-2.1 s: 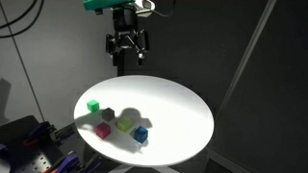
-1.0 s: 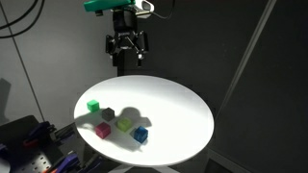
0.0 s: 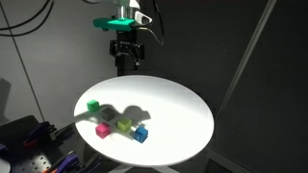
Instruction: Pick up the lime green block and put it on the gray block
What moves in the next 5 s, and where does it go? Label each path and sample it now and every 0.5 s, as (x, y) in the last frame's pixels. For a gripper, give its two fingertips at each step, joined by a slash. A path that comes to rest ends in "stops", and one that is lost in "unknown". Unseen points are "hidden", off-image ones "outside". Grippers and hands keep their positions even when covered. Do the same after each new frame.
gripper: (135, 71)/(118, 67) (134, 79)/(119, 74) (134, 89)/(121, 83) (134, 94)/(121, 88) (133, 95)/(121, 90) (133, 96)/(120, 90) (133, 100)/(122, 94) (132, 107)/(120, 101) (131, 112)/(120, 105) (129, 117)/(118, 111) (129, 121)/(118, 114)

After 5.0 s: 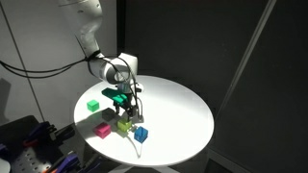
lime green block: (125, 124) (125, 124) (125, 124) (125, 124) (124, 125) (124, 125) (124, 121) (124, 114) (121, 110) (117, 107) (113, 105)
gripper: (129, 121)/(118, 114) (130, 122)/(120, 115) (132, 122)/(122, 115) (131, 125)/(121, 118) (129, 125)/(123, 121) (128, 125)/(122, 121) (129, 121)/(123, 117) (129, 114)/(122, 111) (126, 108)/(119, 106) (122, 105)/(115, 103) (118, 104)/(110, 102)

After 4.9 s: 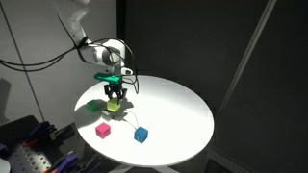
lime green block: (114, 105) (111, 106) (109, 106) (107, 105) (107, 105) (106, 105) (107, 104) (108, 103) (108, 103) (107, 104) (107, 105)
gripper: (119, 104)/(112, 102) (116, 105)/(108, 103) (113, 105)/(107, 103) stops

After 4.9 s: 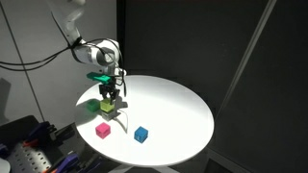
gripper: (112, 105)/(105, 102) (112, 105)/(105, 103) (113, 105)/(104, 102) (113, 104)/(102, 100) (111, 102)/(101, 98) (112, 96)/(101, 93) (112, 93)/(101, 89) (108, 93)/(98, 88) (104, 91)/(94, 85) (103, 86)/(93, 81) (102, 82)/(92, 77)

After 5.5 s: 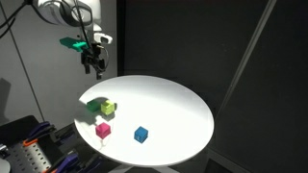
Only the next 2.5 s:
gripper: (98, 80)/(88, 74) (95, 77)/(85, 72) (97, 74)/(87, 69) (98, 72)/(90, 67) stops

